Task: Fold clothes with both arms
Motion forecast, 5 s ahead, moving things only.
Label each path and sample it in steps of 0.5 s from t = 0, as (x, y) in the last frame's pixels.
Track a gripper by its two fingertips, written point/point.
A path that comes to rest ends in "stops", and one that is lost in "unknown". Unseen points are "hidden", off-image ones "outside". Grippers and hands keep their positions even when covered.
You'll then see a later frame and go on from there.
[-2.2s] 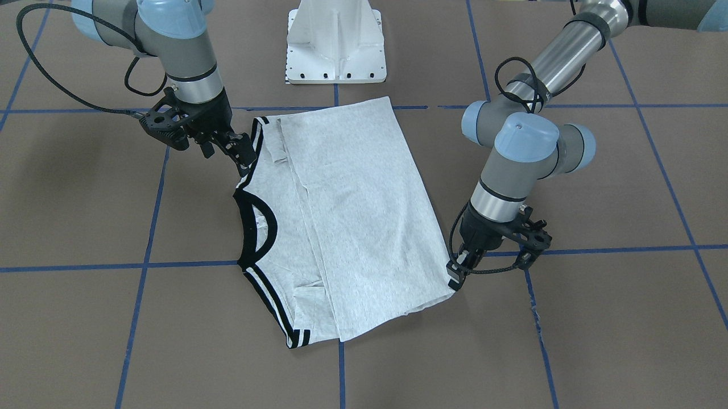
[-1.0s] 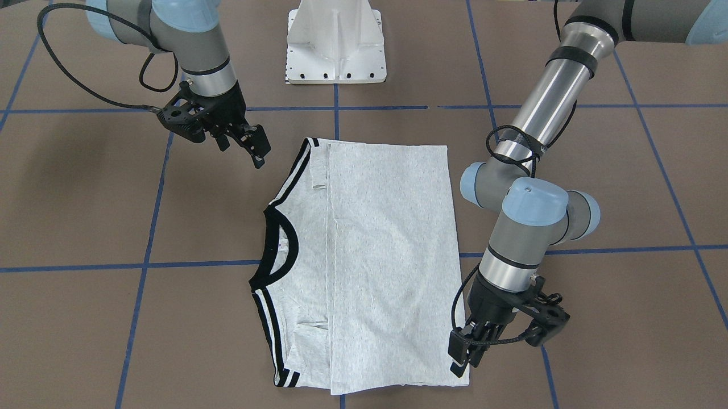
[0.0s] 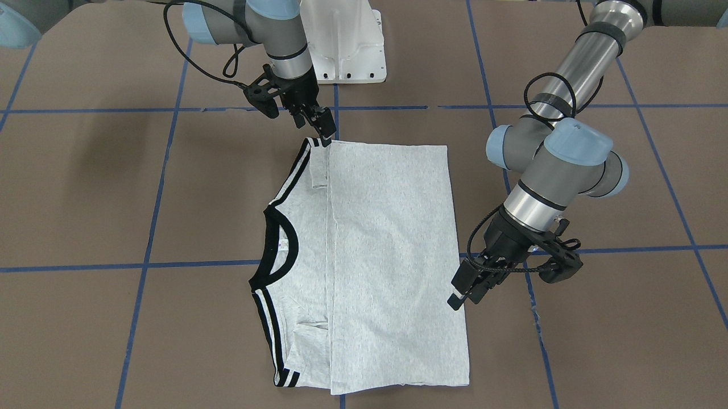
grey T-shirt with black trim: (366, 266) (366, 266) (366, 266) (366, 266) (366, 266) (364, 265) (362, 263) (359, 262) (357, 258) stops
robot's left gripper: (472, 302)/(452, 307) (475, 301)/(456, 306) (475, 300)/(456, 306) (475, 299)/(456, 306) (478, 298)/(460, 305) (481, 297)/(463, 304) (481, 292)/(463, 299) (457, 248)/(437, 252) (425, 175)/(404, 178) (416, 133)/(398, 142) (422, 123)/(405, 137)
robot's right gripper: (327, 146)/(303, 128) (338, 154)/(315, 136) (340, 148)/(318, 130) (339, 147)/(318, 129) (334, 154)/(314, 137) (332, 151)/(324, 144) (329, 148)/(328, 147) (315, 140)/(314, 139) (310, 134)/(309, 133) stops

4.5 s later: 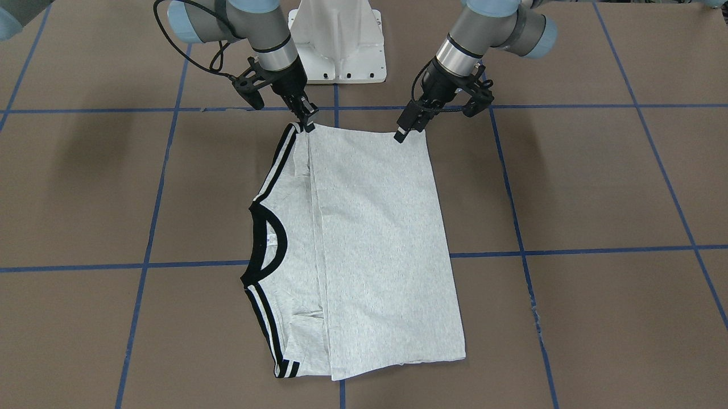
grey T-shirt with black trim: (355, 253) (355, 253) (355, 253) (353, 247) (350, 234) (347, 221) (344, 212) (346, 215) (354, 233) (362, 250) (365, 260)
robot's left gripper: (416, 133)/(398, 142) (422, 123)/(405, 137) (428, 125)/(412, 139) (426, 128)/(412, 140) (418, 133)/(416, 136) (408, 119)/(407, 119) (390, 81)/(389, 81) (418, 120)/(418, 120) (441, 184)/(440, 184) (458, 245)/(458, 245) (466, 275)/(465, 276)
robot's right gripper: (310, 131)/(309, 130) (310, 130)/(309, 129) (309, 130)/(308, 129) (310, 130)/(309, 129) (310, 129)/(309, 128) (307, 123)/(306, 122) (294, 91)/(293, 90) (299, 130)/(297, 129) (312, 193)/(311, 192) (314, 249)/(313, 248) (318, 277)/(315, 275)

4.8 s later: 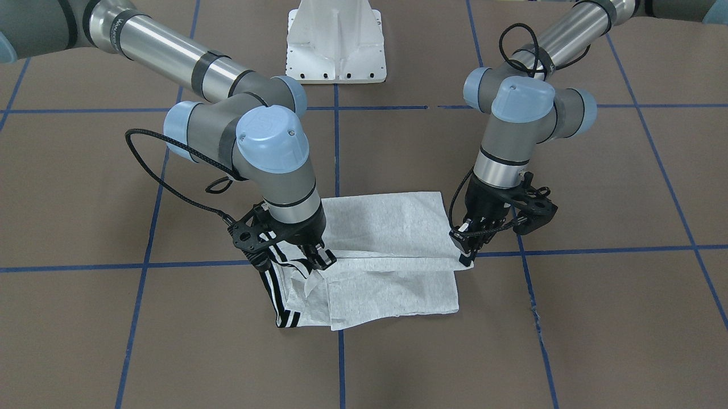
robot's left gripper: (466, 263)/(465, 264) (494, 301)/(478, 309) (529, 317)/(499, 325) (566, 303)/(521, 298) (660, 279)/(613, 263) outside outside outside stops
robot's right gripper: (317, 265)/(315, 263) (307, 315)/(290, 299) (253, 347)/(215, 320) (172, 331)/(129, 317) (72, 304)/(25, 301) (12, 256)/outside outside outside stops

